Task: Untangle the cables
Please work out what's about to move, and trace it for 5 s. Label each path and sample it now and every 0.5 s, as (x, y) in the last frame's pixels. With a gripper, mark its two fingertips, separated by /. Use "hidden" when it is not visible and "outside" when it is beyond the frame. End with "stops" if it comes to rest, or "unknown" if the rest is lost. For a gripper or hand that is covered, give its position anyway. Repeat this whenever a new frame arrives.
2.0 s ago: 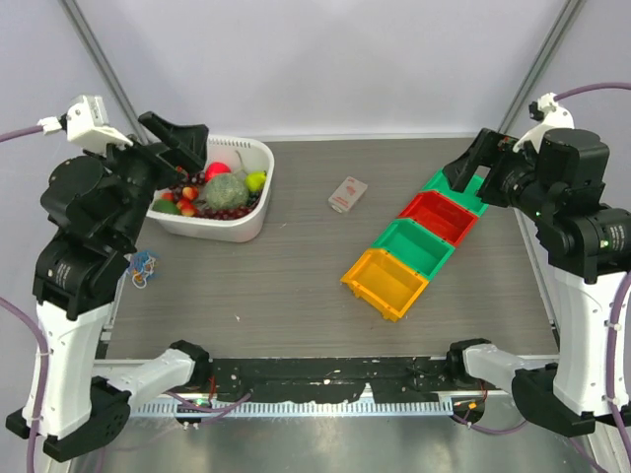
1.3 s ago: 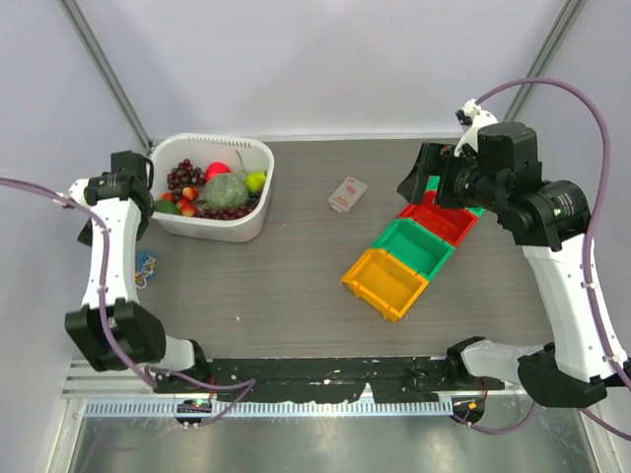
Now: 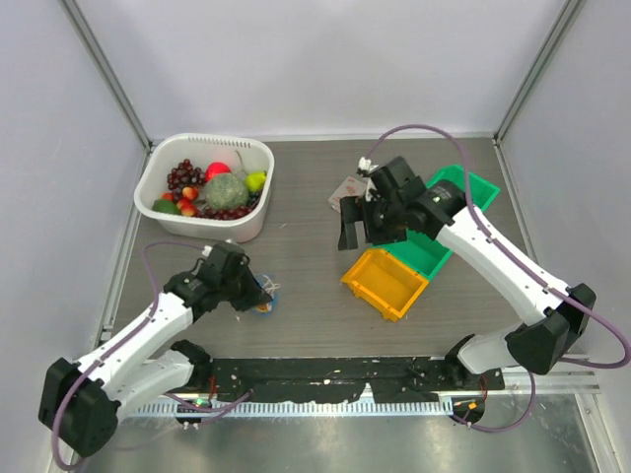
white cable: (269, 289) (306, 314) (307, 315) (308, 317) (306, 317) (306, 319) (307, 319) (300, 302) (288, 279) (276, 265) (273, 259)
blue cable: (264, 297) (285, 314) (286, 317) (290, 316) (289, 308) (288, 307) (288, 307) (282, 310) (274, 313) (266, 318) (263, 319)
tangle of orange and blue cables: (263, 300) (286, 315) (286, 316) (289, 315) (287, 309) (286, 309) (286, 309) (281, 311) (275, 314) (266, 318) (263, 319)
robot's left gripper: (269, 298)/(269, 298) (277, 299)/(290, 292) (277, 318)/(303, 300) (275, 322)/(297, 309) (277, 323)/(293, 314) (275, 325)/(292, 315) (276, 325)/(292, 315) (264, 317)/(285, 306) (259, 265)/(277, 270) (291, 232)/(308, 246) (288, 219)/(289, 219)
robot's right gripper: (342, 247)/(374, 242) (326, 286)/(340, 283) (314, 297)/(325, 294) (318, 308)/(324, 306) (316, 306)/(324, 303) (306, 318)/(312, 315) (311, 320)/(311, 320) (308, 276)/(308, 276) (301, 224)/(301, 224) (288, 203)/(288, 203) (298, 187)/(316, 187)

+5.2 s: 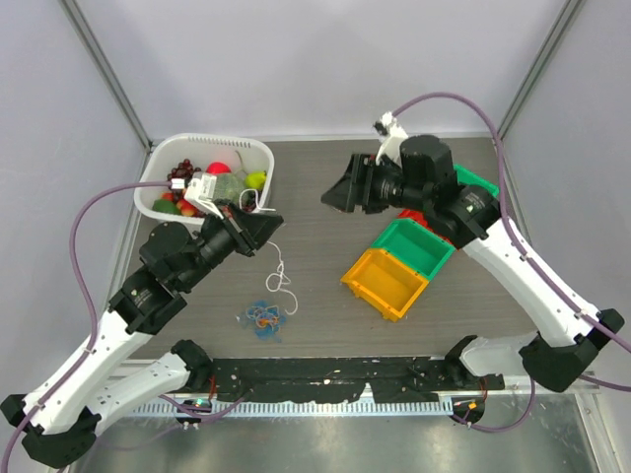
white cable: (273, 258) (273, 257) (272, 255) (275, 255) (279, 255) (274, 252) (268, 245) (267, 244) (264, 244) (254, 242) (260, 240)
robot's left gripper: (280, 216)/(281, 216) (275, 218)/(276, 218) (285, 212)/(285, 212) (287, 207)/(287, 207) (291, 206)/(291, 206) (283, 201)/(283, 200) (255, 180)/(255, 180) (252, 183)/(252, 183) (242, 180)/(242, 180) (227, 179)/(227, 179) (184, 181)/(184, 181)
robot's right gripper: (321, 200)/(341, 198) (288, 286)/(298, 271) (287, 286)/(294, 270) (286, 287)/(290, 270) (282, 285)/(286, 269) (282, 280)/(282, 280) (293, 290)/(293, 290) (299, 294)/(299, 293) (302, 296)/(302, 296) (305, 298)/(305, 298) (336, 276)/(336, 276)

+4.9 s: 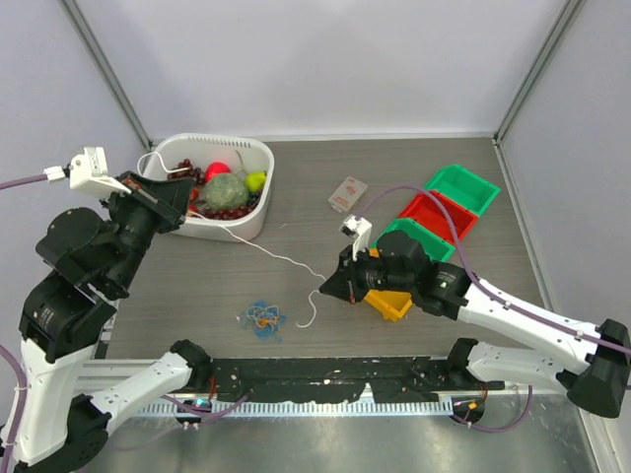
white cable: (244, 239) (300, 241) (395, 252) (409, 258) (398, 262) (392, 238) (399, 203) (402, 227) (399, 215) (401, 234) (391, 270)
robot's left gripper: (192, 176)/(193, 176) (264, 189)/(265, 188) (369, 265)/(370, 265) (368, 280)/(385, 277) (344, 265)/(374, 263) (306, 231)/(335, 224) (271, 272)/(301, 264) (264, 274)/(294, 265) (262, 274)/(292, 265) (261, 274)/(291, 265) (251, 282)/(283, 272)
robot's right gripper: (322, 287)/(322, 287) (365, 260)/(365, 260) (421, 241)/(421, 241) (430, 250)/(430, 250) (435, 256)/(435, 256) (418, 210)/(418, 210) (416, 172)/(416, 172) (416, 227)/(417, 227) (416, 196)/(416, 196) (419, 217)/(419, 217) (392, 263)/(392, 263)

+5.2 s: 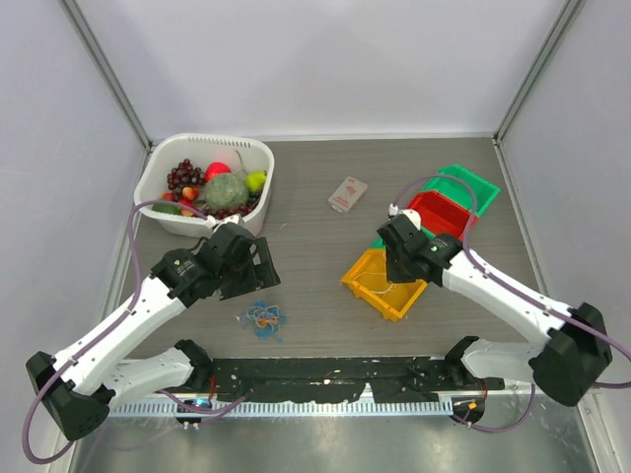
blue cable: (263, 319) (263, 319) (264, 319) (270, 316) (291, 299) (291, 299) (291, 299) (291, 299) (291, 298) (290, 292) (289, 275)
tangle of orange and blue cables: (263, 319) (263, 319) (264, 319) (270, 316) (291, 299) (291, 299) (291, 299) (291, 299) (291, 299) (292, 294) (295, 279)
robot's left gripper: (246, 289)/(278, 280) (234, 305)/(264, 290) (241, 313)/(258, 300) (256, 309)/(256, 308) (265, 292)/(287, 278) (254, 310)/(273, 296) (255, 314)/(274, 299) (260, 313)/(280, 298) (261, 311)/(280, 297) (267, 305)/(278, 297) (269, 305)/(292, 287)
robot's right gripper: (393, 276)/(393, 276) (383, 286)/(395, 285) (303, 282)/(318, 273) (276, 311)/(286, 302) (298, 296)/(310, 287) (287, 286)/(299, 279) (284, 285)/(289, 281) (281, 290)/(288, 284) (283, 289)/(285, 287) (282, 284)/(282, 284) (271, 261)/(271, 261)

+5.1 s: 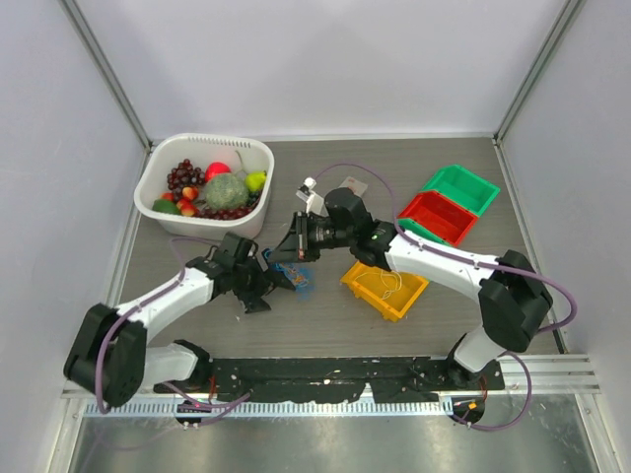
blue cable: (289, 273) (283, 257) (280, 239) (275, 225) (269, 178) (269, 188) (281, 262) (320, 300) (318, 292) (304, 273) (299, 266)
tangle of orange and blue cables: (295, 278) (290, 275) (288, 277) (291, 272) (302, 278) (310, 286) stops
robot's left gripper: (270, 306)/(293, 287) (265, 304)/(285, 286) (257, 265)/(275, 262) (283, 230)/(301, 230) (274, 285)/(292, 279) (264, 276)/(281, 273) (267, 240)/(275, 245) (271, 228)/(271, 241) (288, 219)/(287, 230) (289, 225)/(286, 240) (298, 214)/(297, 229)
robot's right gripper: (271, 259)/(271, 259) (258, 205)/(258, 205) (258, 181)/(258, 181) (251, 170)/(251, 170) (256, 117)/(256, 117) (260, 143)/(260, 143) (275, 234)/(275, 234) (295, 246)/(295, 246) (292, 245)/(292, 245) (289, 233)/(289, 233) (290, 228)/(290, 228)

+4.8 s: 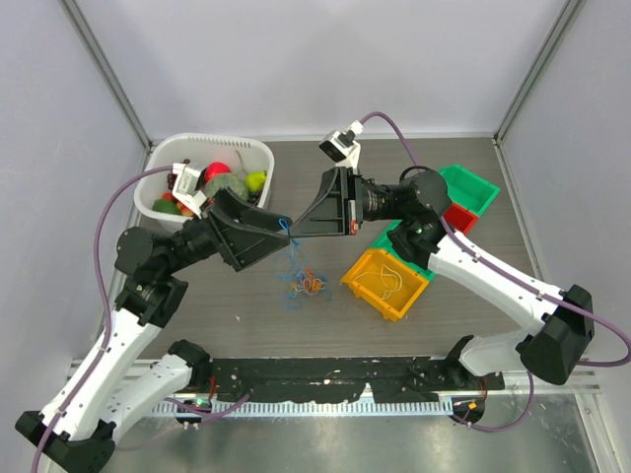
blue cable: (291, 259) (307, 273) (308, 251) (305, 270) (316, 256) (294, 270) (309, 259) (287, 241) (324, 257) (354, 214) (385, 209)
robot's left gripper: (292, 219)/(290, 235) (299, 214)/(298, 228) (297, 218)/(299, 230) (290, 225)/(292, 239) (295, 215)/(298, 227) (286, 213)/(288, 229) (296, 204)/(300, 216) (273, 203)/(288, 207) (251, 253)/(273, 253) (244, 257)/(272, 254) (265, 285)/(287, 272)
robot's right gripper: (289, 231)/(289, 231) (292, 226)/(292, 226) (290, 226)/(290, 226) (290, 226)/(289, 226) (290, 226)/(290, 226) (291, 227)/(291, 227) (290, 229)/(290, 229) (275, 209)/(275, 209) (307, 181)/(307, 181) (342, 161)/(342, 161) (383, 179)/(383, 179)

